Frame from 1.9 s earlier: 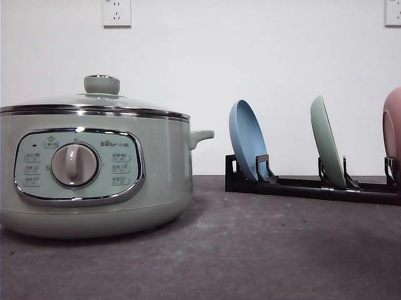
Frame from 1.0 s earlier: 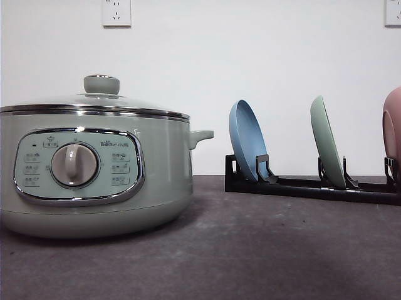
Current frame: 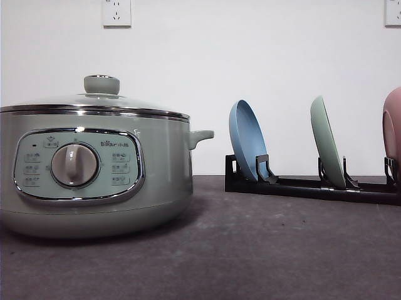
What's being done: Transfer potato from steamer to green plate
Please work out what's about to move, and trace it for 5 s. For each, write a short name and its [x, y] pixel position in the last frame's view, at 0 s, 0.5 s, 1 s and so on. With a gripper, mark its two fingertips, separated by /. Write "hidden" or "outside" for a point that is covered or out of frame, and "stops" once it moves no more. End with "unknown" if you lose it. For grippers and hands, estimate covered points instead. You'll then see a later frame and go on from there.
green plate: [328, 142] [328, 142] [328, 142] [328, 142] [328, 142] [328, 142] [328, 142] [325, 137] [323, 86] [321, 50] [322, 103]
robot's right gripper: outside outside outside [316, 1]/[343, 17] [299, 77]/[325, 88] [301, 103]/[317, 109] [308, 107]/[310, 108] [302, 103]/[302, 103] [297, 35]/[297, 36] outside [288, 21]/[288, 21]

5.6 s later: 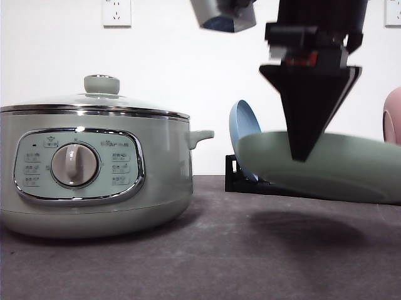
green plate: [323, 167] [318, 216] [316, 234] stops
robot's left gripper: outside outside outside outside outside outside outside [85, 35]/[112, 19] [111, 97]/[138, 88] [114, 117]/[140, 111] [116, 116]/[135, 113]
robot's right gripper: [288, 159]/[289, 159] [277, 232]/[277, 232] [274, 279]/[288, 253] [215, 134]/[237, 134] outside outside outside outside outside outside outside

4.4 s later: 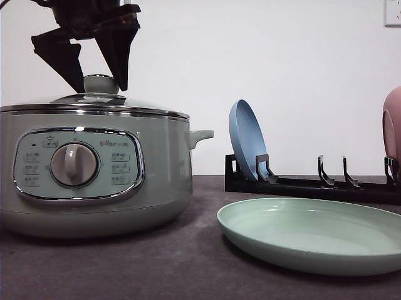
glass steamer lid: [96, 102] [96, 102] [96, 102] [88, 96] [57, 70] [26, 44] [22, 40] stops
robot's left gripper: [113, 116]/[139, 110] [116, 117]/[135, 113] [124, 113]/[125, 113] [123, 107]/[124, 107] [79, 43]/[79, 43] outside outside outside stops
robot's right gripper: outside outside outside outside outside outside outside outside/[150, 20] [87, 84]/[121, 99] [77, 134]/[114, 140] [77, 164]/[114, 166]

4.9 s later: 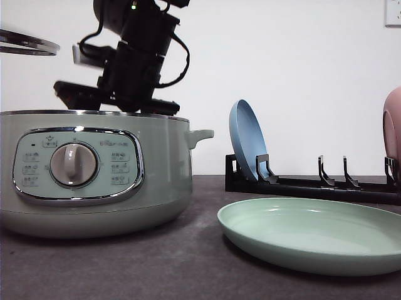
glass steamer lid: [19, 40] [19, 40] [19, 40] [26, 36] [38, 31] [51, 26] [54, 25] [56, 24] [67, 29] [85, 62] [91, 80]
orange-brown potato: hidden hidden [147, 24] [198, 12] [271, 30] [327, 104] [320, 164] [313, 216] stops
robot's left gripper: outside outside outside outside [31, 26]/[31, 26] [53, 23]/[53, 23] [55, 23]/[55, 23] [59, 22]/[59, 22] [81, 20]/[81, 20] [115, 62]/[115, 62] [125, 89]/[125, 89]
robot's right gripper: [77, 156]/[114, 159] [88, 170]/[102, 170] [102, 80]/[115, 83] outside outside/[281, 3] [299, 102]/[313, 107] [287, 181]/[304, 186] [278, 213]/[315, 222] [267, 179]/[317, 194] [282, 83]/[328, 106] [293, 60]/[339, 86]

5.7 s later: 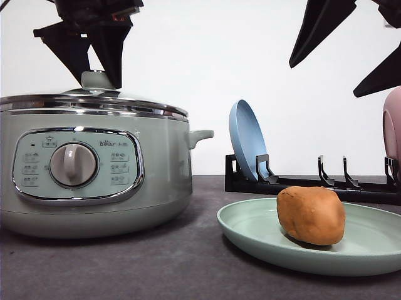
robot's left gripper: [126, 108]/[126, 108] [126, 110]/[126, 110] [127, 110]/[127, 110] [121, 112]/[131, 110] [114, 101]/[138, 96] [114, 13]/outside outside outside outside outside outside
robot's right gripper: [293, 61]/[340, 86] [293, 61]/[340, 86] [293, 61]/[340, 86] [293, 61]/[340, 86] [293, 61]/[339, 86] [284, 61]/[328, 92] [283, 65]/[326, 107] [312, 93]/[312, 93] stops

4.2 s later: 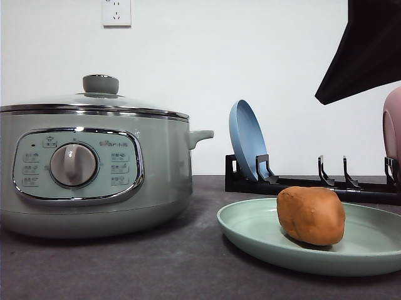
robot's right gripper: [310, 92]/[310, 92] [310, 92]/[310, 92] [310, 92]/[310, 92] [310, 92]/[310, 92] [310, 92]/[310, 92] [310, 92]/[310, 92] [310, 92]/[310, 92] [327, 86]/[327, 86] outside outside outside

